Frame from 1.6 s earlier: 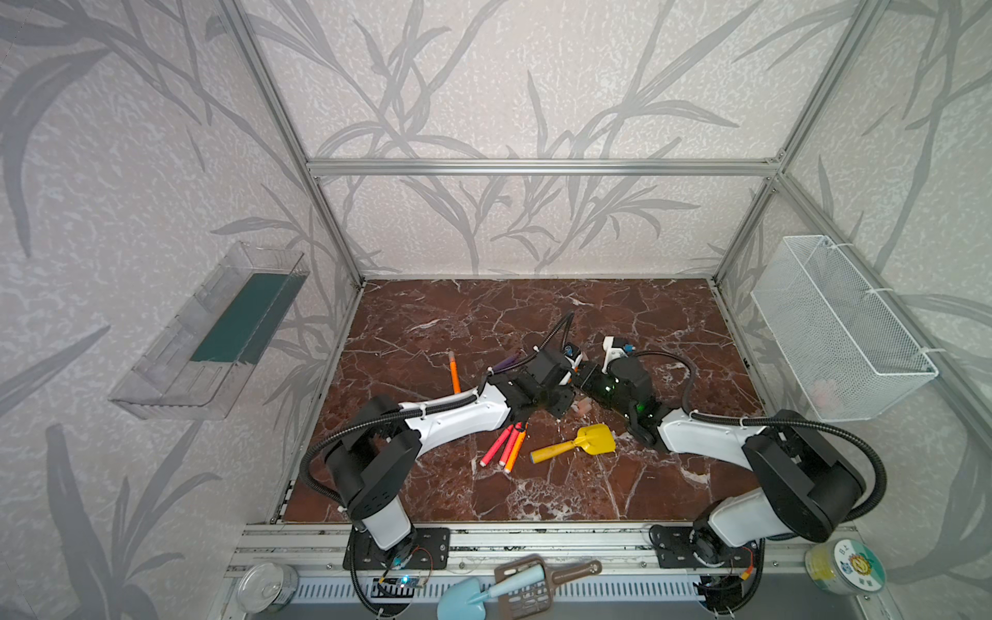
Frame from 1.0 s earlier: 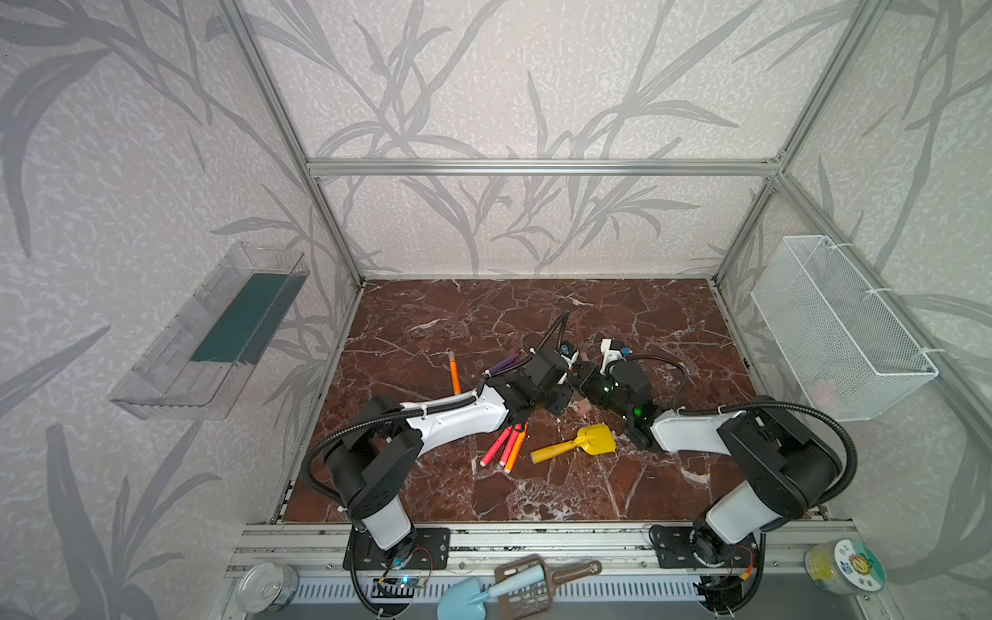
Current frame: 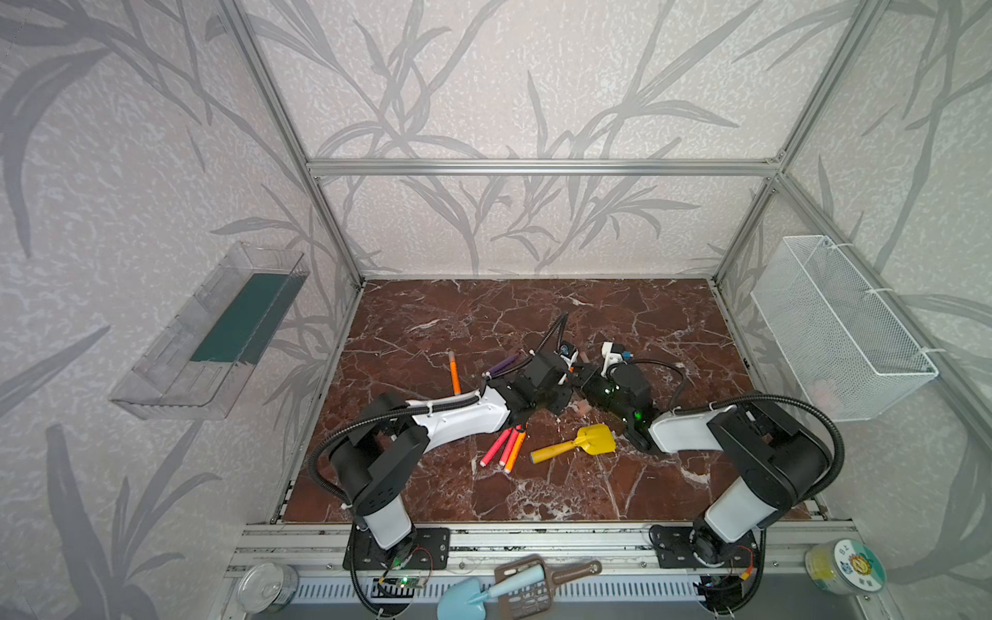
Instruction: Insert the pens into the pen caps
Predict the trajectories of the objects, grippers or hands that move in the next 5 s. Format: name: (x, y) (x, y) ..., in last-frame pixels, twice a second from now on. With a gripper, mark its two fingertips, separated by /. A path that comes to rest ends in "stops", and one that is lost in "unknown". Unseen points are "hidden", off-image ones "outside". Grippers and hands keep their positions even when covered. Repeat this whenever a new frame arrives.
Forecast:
orange pen: (566, 383) hidden hidden hidden hidden hidden hidden (516, 392) (527, 393) (538, 394) (541, 394)
robot's left gripper: (562, 383)/(567, 387) (528, 391)/(534, 393) (513, 406)/(518, 408) (514, 406)/(519, 408) (513, 406)/(518, 408) (513, 406)/(518, 408) (512, 405)/(518, 407) (515, 401)/(520, 403) (527, 398)/(533, 400) (541, 400)/(546, 402) (543, 400)/(548, 402)
robot's right gripper: (561, 365)/(563, 368) (561, 361)/(574, 373) (579, 399)/(595, 404) (581, 404)/(596, 407) (583, 405)/(595, 407) (589, 408)/(598, 409) (590, 406)/(596, 406) (601, 395)/(607, 396) (595, 362)/(601, 363) (562, 354)/(565, 355) (551, 354)/(554, 356)

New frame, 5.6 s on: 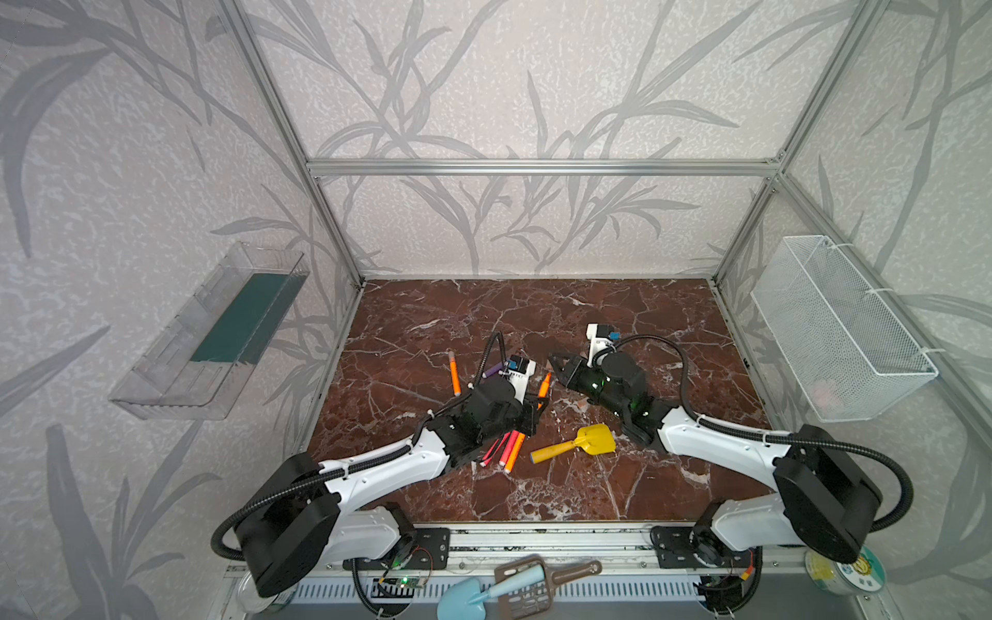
robot's right gripper: (549, 355)/(552, 356) (549, 356)/(552, 358) (545, 360)/(549, 361) (540, 360)/(543, 362) (530, 359)/(533, 360) (529, 360)/(532, 361) (530, 361)/(534, 362) (537, 370)/(552, 370) (545, 347)/(559, 350) (528, 348)/(537, 350) (527, 352)/(530, 353)

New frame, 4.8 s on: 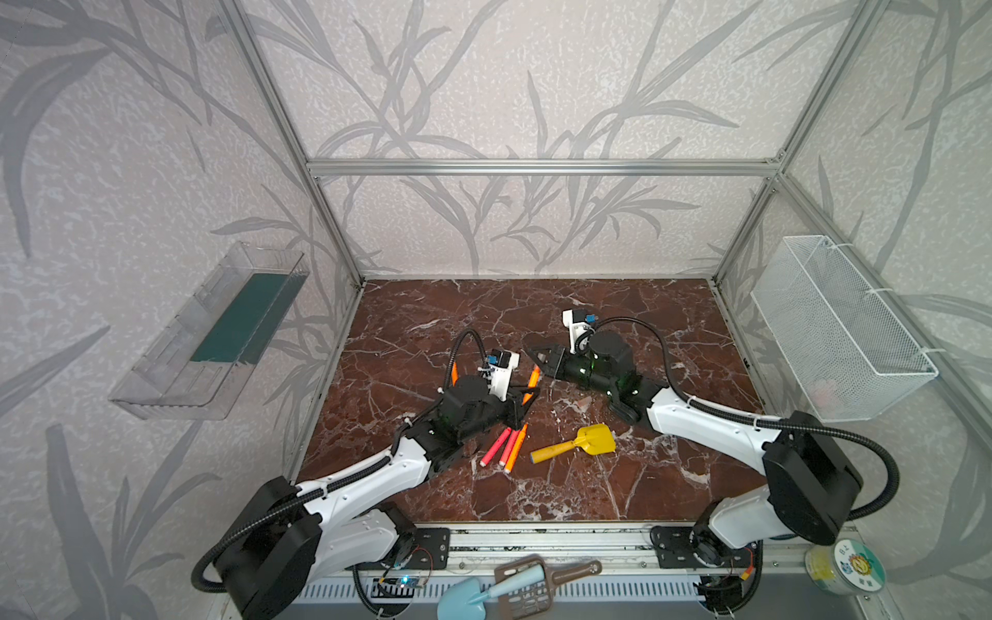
orange pen: (530, 386) (527, 387) (524, 389) (515, 391) (513, 393) (493, 378) hidden hidden hidden (467, 391) (467, 391)
translucent pen cap: (539, 361) (536, 363) (533, 365) (525, 368) (521, 370) (495, 358) hidden hidden hidden hidden hidden
robot's left gripper: (535, 388)/(539, 390) (532, 389)/(536, 391) (527, 387)/(531, 389) (522, 389)/(526, 392) (517, 394)/(521, 396) (498, 376)/(502, 377) (478, 389)/(483, 388) (467, 391)/(472, 390) (459, 386)/(470, 384) (462, 371)/(479, 369) (489, 342)/(513, 344)
robot's right gripper: (527, 351)/(530, 352) (525, 354)/(528, 354) (522, 355)/(525, 355) (514, 357)/(517, 357) (510, 363)/(514, 364) (532, 377)/(552, 381) (566, 375)/(588, 380) (573, 376)/(597, 381) (578, 374)/(602, 379) (584, 370)/(608, 376) (589, 366)/(614, 373)

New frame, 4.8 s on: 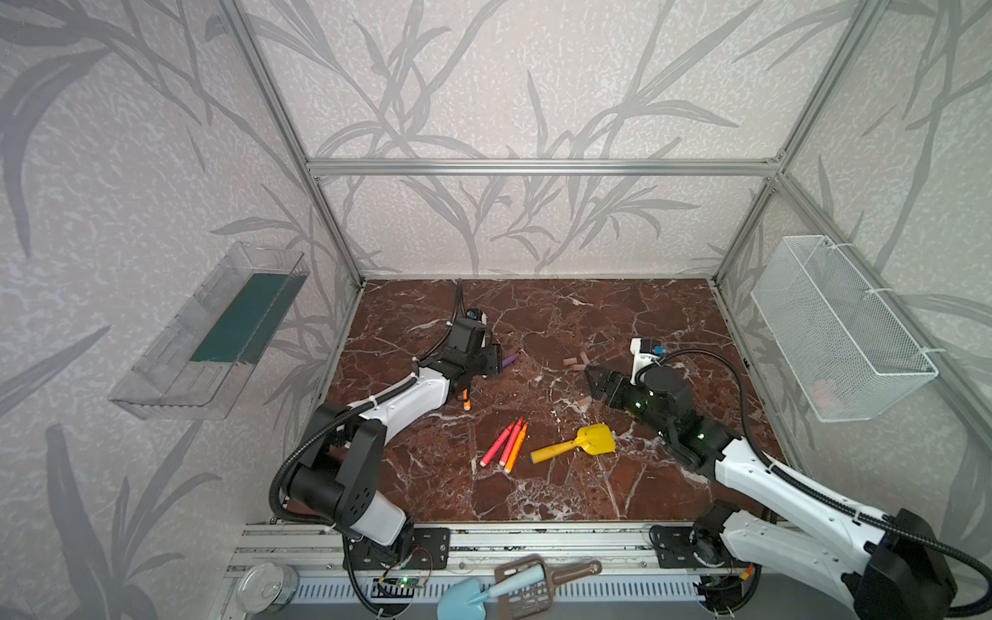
purple pen: (498, 369) hidden hidden hidden hidden hidden hidden (552, 383) stops
robot's left gripper: (478, 352)/(500, 352) (494, 344)/(518, 348) (494, 366)/(514, 370) (501, 374)/(514, 377) (497, 371)/(507, 373) (501, 368)/(505, 369) (512, 371)/(516, 373) (544, 387)/(548, 388) (554, 390)/(558, 392) stops
robot's right gripper: (587, 368)/(612, 374) (593, 363)/(619, 371) (594, 363)/(619, 372) (595, 365)/(620, 374) (593, 366)/(618, 375) (594, 369)/(619, 377) (594, 353)/(614, 363) (562, 366)/(578, 373) (554, 366)/(565, 372) (554, 368)/(557, 370) (551, 366)/(554, 368)

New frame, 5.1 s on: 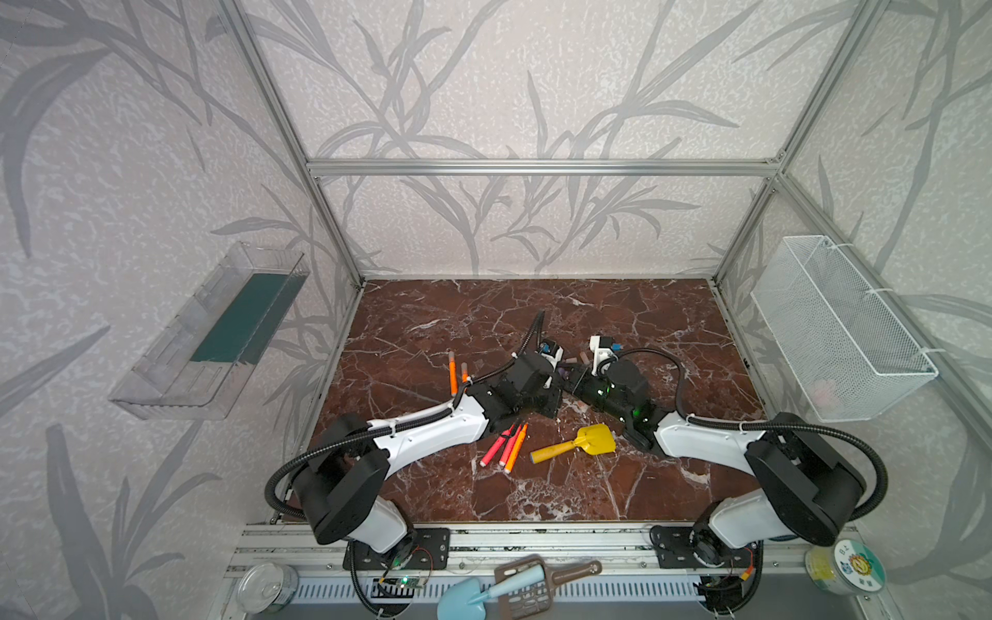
purple pen: (558, 381) (533, 390) (521, 397) (519, 397) (518, 397) (518, 397) (518, 397) (518, 397) (519, 398) (523, 402) (533, 404)
translucent pen cap: hidden hidden (578, 367) hidden hidden hidden hidden hidden hidden hidden (555, 370)
robot's left gripper: (556, 387)/(562, 390) (532, 396)/(537, 397) (522, 410)/(527, 412) (519, 411)/(524, 412) (517, 409)/(522, 410) (517, 408)/(522, 410) (517, 408)/(522, 410) (517, 408)/(522, 410) (520, 409)/(525, 410) (525, 409)/(530, 411) (540, 412)/(544, 413)
robot's right gripper: (550, 366)/(553, 368) (552, 363)/(566, 372) (584, 376)/(605, 384) (570, 386)/(591, 391) (569, 395)/(590, 400) (571, 391)/(586, 394) (578, 395)/(587, 396) (579, 396)/(588, 397) (585, 390)/(591, 391) (580, 363)/(585, 364) (557, 363)/(561, 365)

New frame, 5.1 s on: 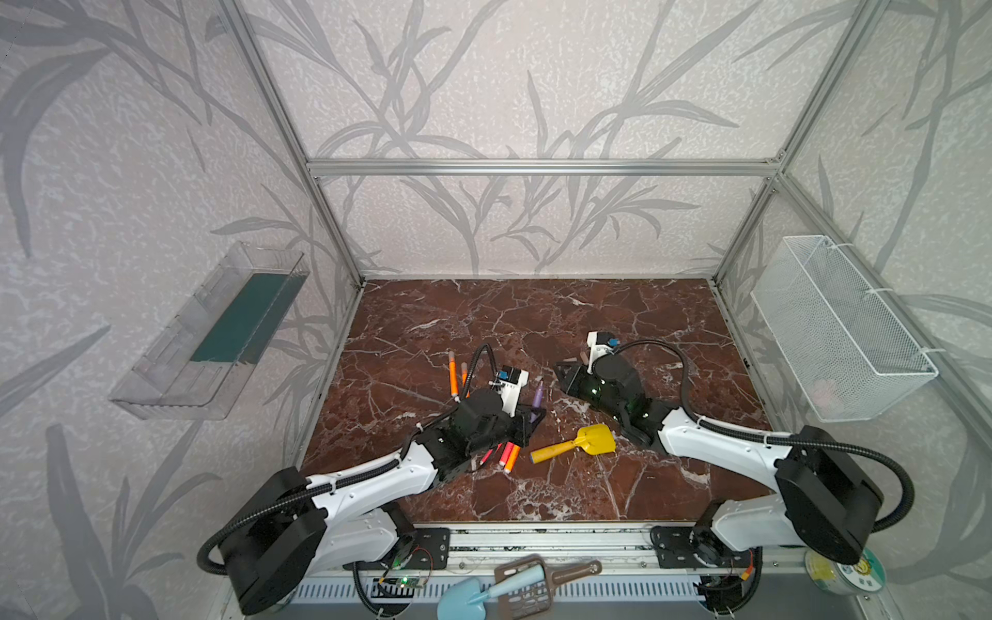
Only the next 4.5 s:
translucent pen cap: (555, 370) (549, 370) (544, 370) (543, 374) (535, 380) (530, 382) (527, 382) (525, 375) (529, 372) (539, 376)
robot's right gripper: (554, 364)/(558, 366) (547, 362)/(550, 363) (541, 365)/(545, 366) (539, 370)/(543, 371) (531, 376)/(535, 377) (526, 379)/(530, 379) (525, 380)/(529, 381) (523, 383)/(533, 383) (535, 383)/(559, 378) (550, 361)/(573, 362)

